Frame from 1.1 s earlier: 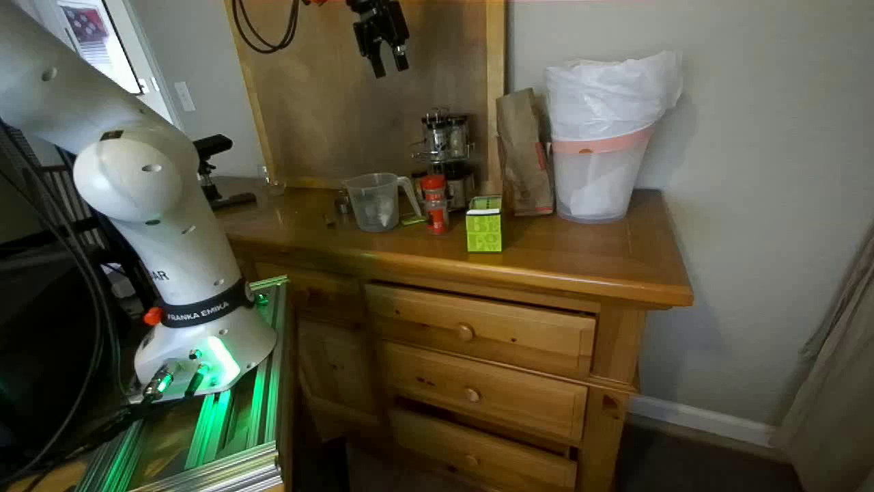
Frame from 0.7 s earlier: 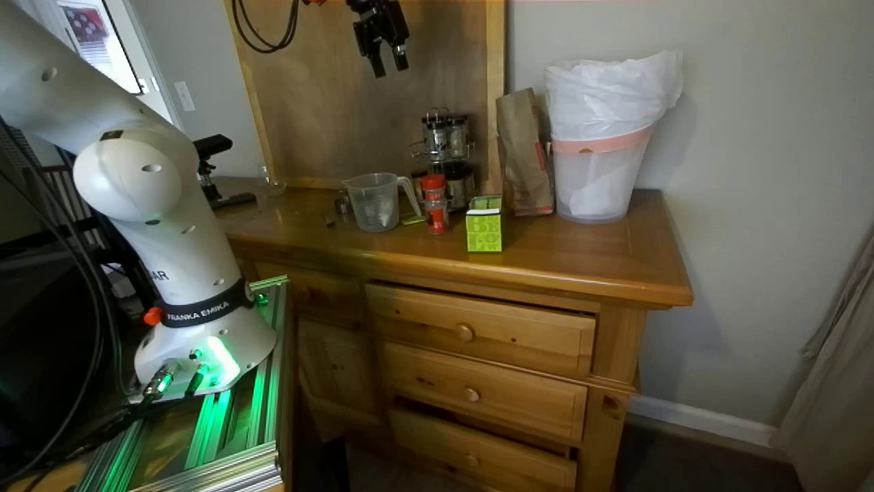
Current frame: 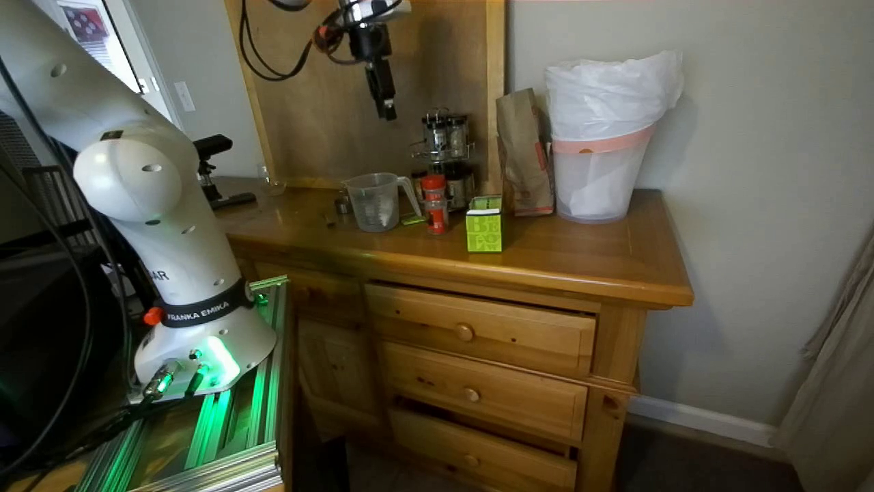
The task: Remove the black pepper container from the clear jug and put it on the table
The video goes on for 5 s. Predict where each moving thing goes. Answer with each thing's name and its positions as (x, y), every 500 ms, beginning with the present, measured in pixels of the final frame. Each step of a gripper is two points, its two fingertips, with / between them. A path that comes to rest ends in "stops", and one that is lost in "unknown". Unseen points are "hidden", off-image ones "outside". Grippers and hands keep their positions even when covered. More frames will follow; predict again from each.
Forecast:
gripper: (392, 118)/(385, 117) (374, 161)/(371, 150) (372, 176)/(370, 165) (373, 181)/(370, 171) (375, 185)/(372, 175) (372, 197)/(371, 187) (369, 200)/(368, 191) (368, 197)/(365, 187) (357, 196)/(353, 189) (362, 202)/(356, 197) (363, 200)/(359, 196)

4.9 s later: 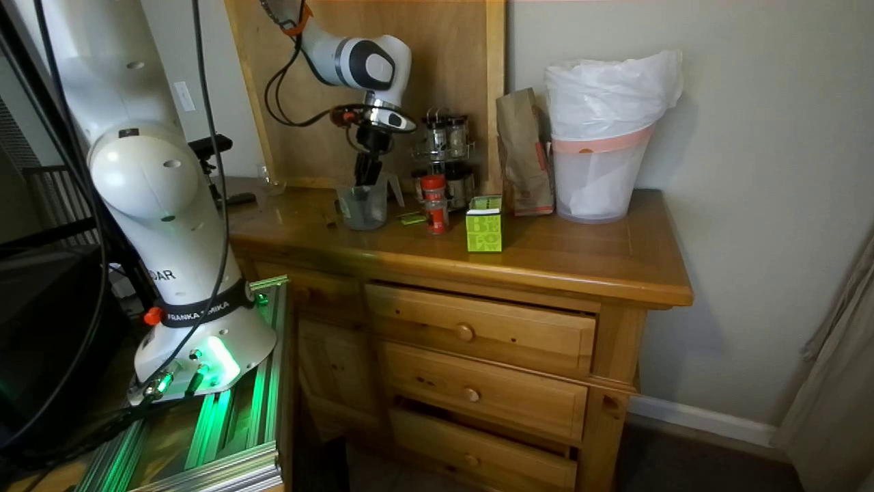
black pepper container: (362, 206) (361, 194) (364, 179) (367, 165) (371, 153) (375, 151) (379, 146) (387, 153) (389, 164) (384, 177) (391, 188)
gripper: (363, 201)/(359, 197) (363, 187)/(358, 184) (363, 168)/(356, 168) (368, 144)/(360, 146) (375, 139)/(365, 143) (381, 135)/(369, 141) (386, 129)/(372, 135) (398, 141)/(382, 144) (400, 152)/(383, 154) (390, 166)/(375, 168) (398, 177)/(383, 179)

